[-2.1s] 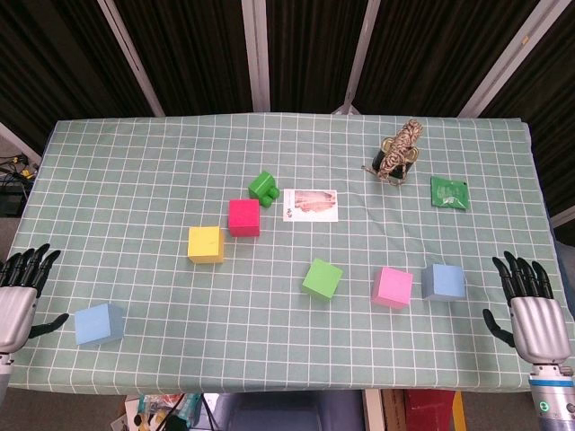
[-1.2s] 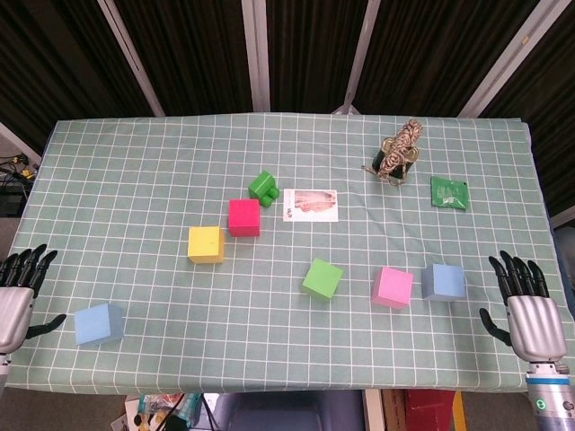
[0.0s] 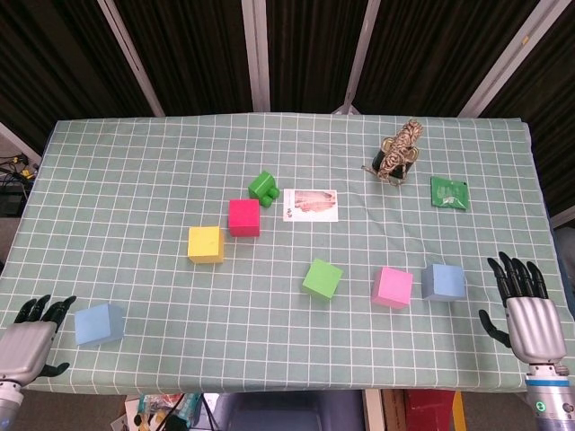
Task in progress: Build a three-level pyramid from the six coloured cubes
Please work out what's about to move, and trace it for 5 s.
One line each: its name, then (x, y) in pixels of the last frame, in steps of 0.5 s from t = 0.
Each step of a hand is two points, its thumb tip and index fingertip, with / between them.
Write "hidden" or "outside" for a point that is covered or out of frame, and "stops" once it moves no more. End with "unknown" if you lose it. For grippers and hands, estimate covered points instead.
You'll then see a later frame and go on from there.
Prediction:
light blue cube: (99, 324) (99, 324) (102, 321) (113, 312) (131, 301) (199, 282) (252, 278) (271, 279) stops
left robot hand: (69, 364)/(76, 297) (78, 351)/(84, 288) (86, 342)/(92, 284) (97, 331)/(104, 276) (115, 321)/(124, 265) (183, 296)/(203, 246) (236, 290)/(260, 243) (256, 291)/(280, 244) (254, 290)/(278, 244) stops

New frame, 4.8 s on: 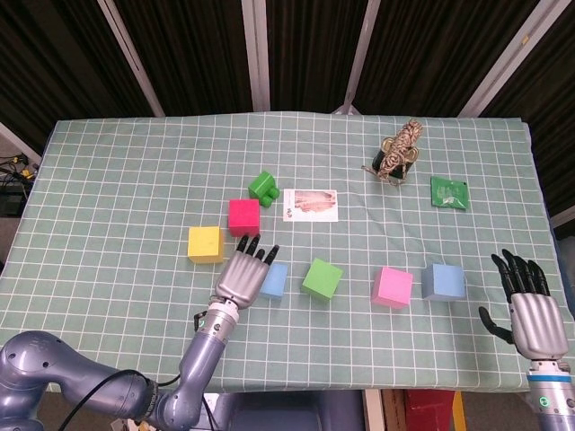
left robot hand: (254, 292)/(279, 245) (245, 289)/(271, 236) (201, 295)/(219, 234) (123, 311)/(121, 246) (84, 325)/(73, 265) (88, 325)/(77, 263) (87, 326)/(77, 263) (89, 327)/(79, 263) (90, 328)/(81, 264) stops
right robot hand: (480, 307)/(491, 254) (481, 307)/(493, 255) (480, 309)/(491, 256) (469, 308)/(478, 255) (430, 299)/(430, 243) (360, 313)/(344, 251) (326, 304)/(308, 248) (310, 302)/(295, 246) (320, 295)/(309, 240) (326, 294)/(318, 239) (318, 297)/(309, 241)

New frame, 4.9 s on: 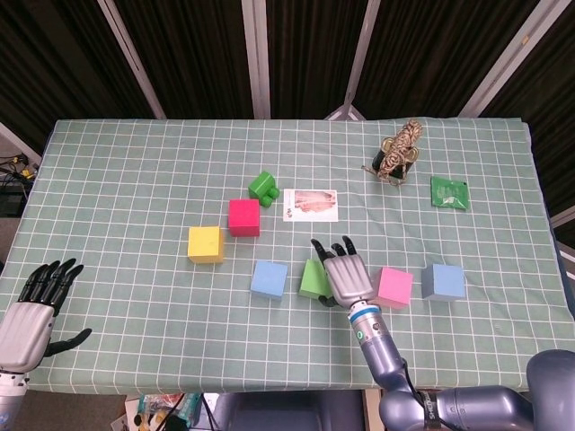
green cube: (318, 280) (308, 285) stops
right robot hand: (320, 296)/(312, 240) (311, 302)/(300, 244) (309, 301)/(295, 245) (309, 301)/(295, 246) (309, 302)/(295, 247) (310, 301)/(295, 247) (312, 300)/(296, 247) stops

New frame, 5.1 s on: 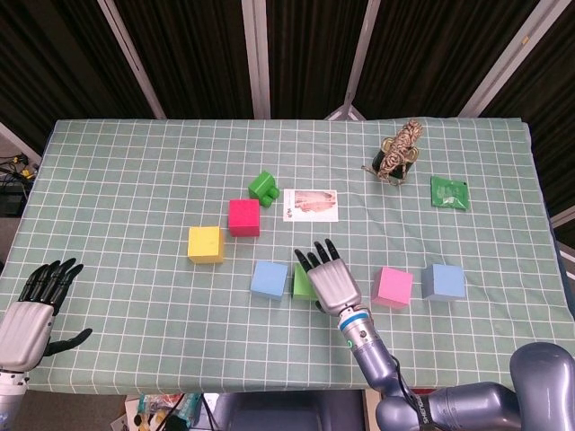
left robot hand: (92, 330)/(84, 265) (90, 330)/(82, 265) (92, 330)/(86, 266) (117, 309)/(126, 260) (159, 304)/(178, 262) (197, 309)/(221, 273) (210, 310)/(235, 276) (225, 313)/(249, 283) (235, 315)/(258, 285) stops
right robot hand: (316, 301)/(295, 250) (318, 299)/(296, 246) (385, 295)/(377, 234) (417, 299)/(420, 235) (414, 298)/(418, 235) (415, 296)/(421, 232) stops

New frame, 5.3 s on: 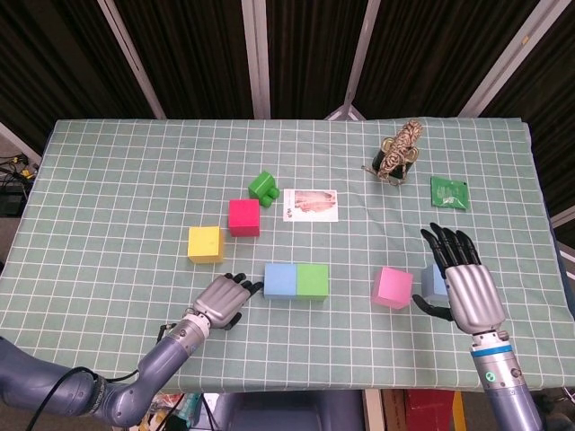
pink cube: (392, 287) (392, 287) (392, 287) (392, 287) (392, 287) (392, 287) (388, 287) (381, 286) (368, 283) (359, 282) (356, 281)
left robot hand: (241, 313)/(263, 284) (220, 314)/(246, 268) (165, 312)/(178, 248) (106, 309)/(99, 242) (89, 309)/(78, 244) (93, 309)/(84, 246) stops
right robot hand: (412, 295)/(420, 230) (412, 296)/(420, 230) (412, 302)/(415, 237) (411, 315)/(407, 252) (407, 312)/(401, 253) (402, 307)/(395, 250) (395, 305)/(388, 249) (388, 304)/(379, 247) (378, 300)/(361, 244) (370, 297)/(347, 245) (366, 296)/(342, 246)

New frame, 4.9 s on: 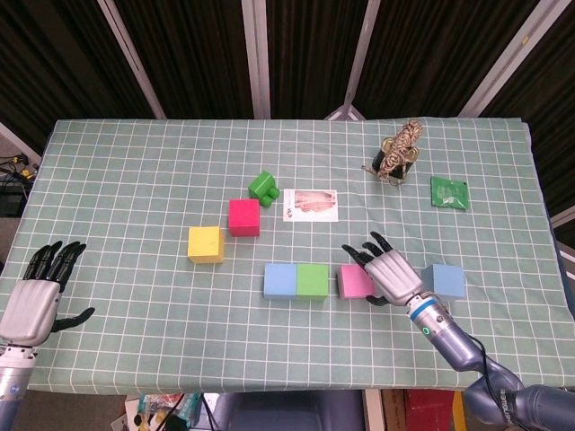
pink cube: (356, 281) (354, 281) (351, 281) (350, 281) stops
right robot hand: (367, 296)/(342, 246) (363, 296)/(339, 245) (360, 295)/(336, 244) (358, 296)/(333, 244) stops

